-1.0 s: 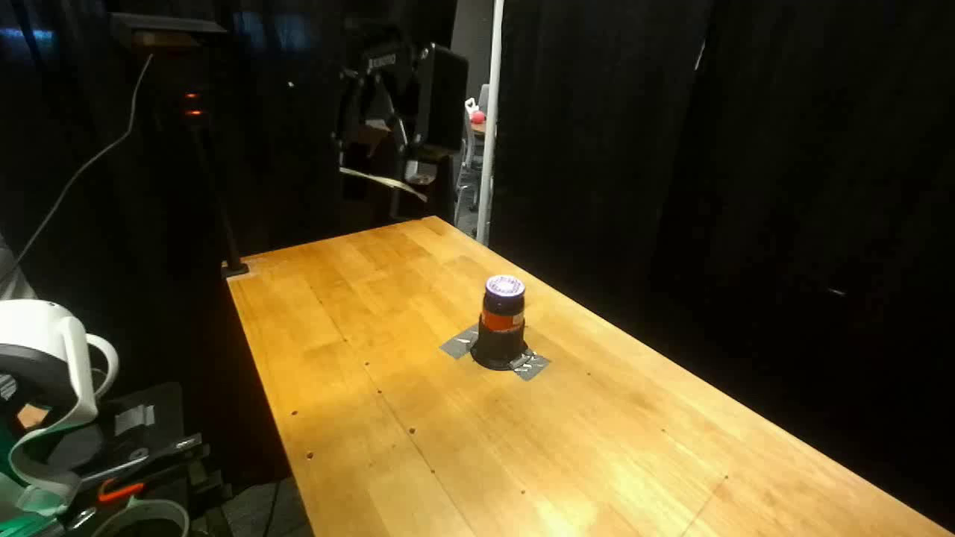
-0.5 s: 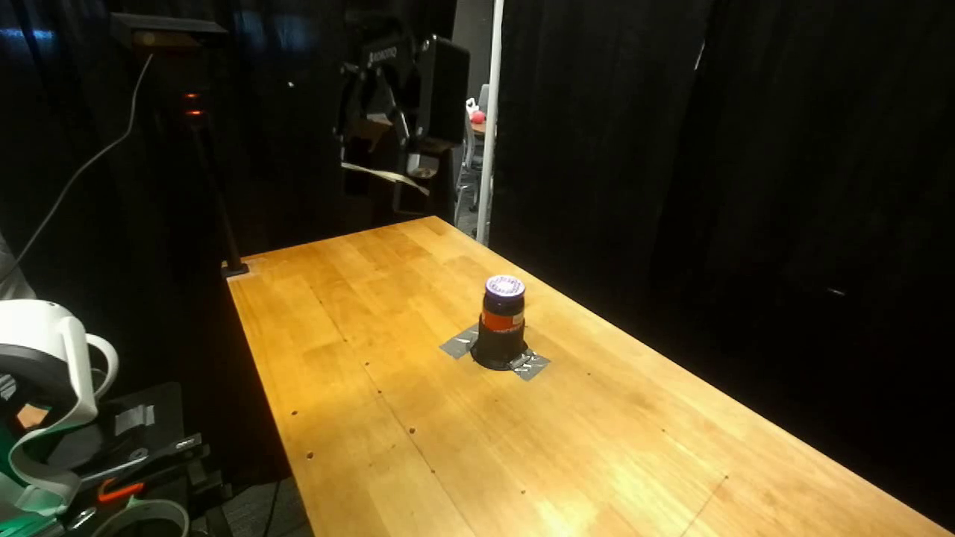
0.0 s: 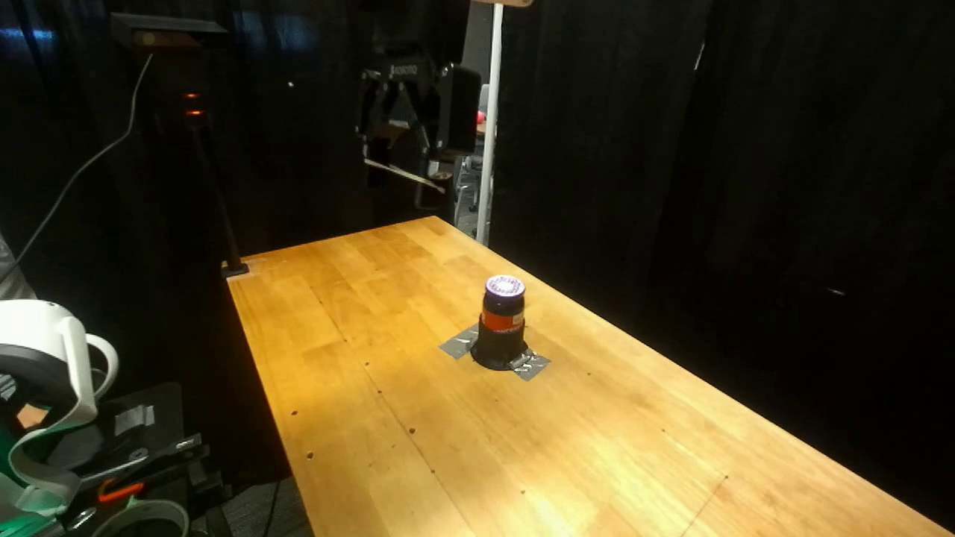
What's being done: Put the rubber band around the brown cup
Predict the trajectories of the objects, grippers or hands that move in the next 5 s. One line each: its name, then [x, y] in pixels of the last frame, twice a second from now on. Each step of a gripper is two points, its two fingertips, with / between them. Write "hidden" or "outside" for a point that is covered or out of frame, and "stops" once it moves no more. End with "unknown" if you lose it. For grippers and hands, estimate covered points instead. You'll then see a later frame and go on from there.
rubber band: [404, 175] [446, 194] [488, 214] [507, 245] [522, 277] [514, 293] [499, 300] [489, 308] [485, 316] hidden hidden
gripper: [430, 209]/[379, 190] [468, 204]/[424, 190] [512, 232]/[472, 218] [535, 261]/[496, 245] [543, 294]/[505, 276] [536, 312]/[498, 291] [519, 320]/[478, 296] [503, 331]/[460, 304] [500, 344]/[462, 318] [491, 352]/[476, 342] [475, 339]/[473, 337]

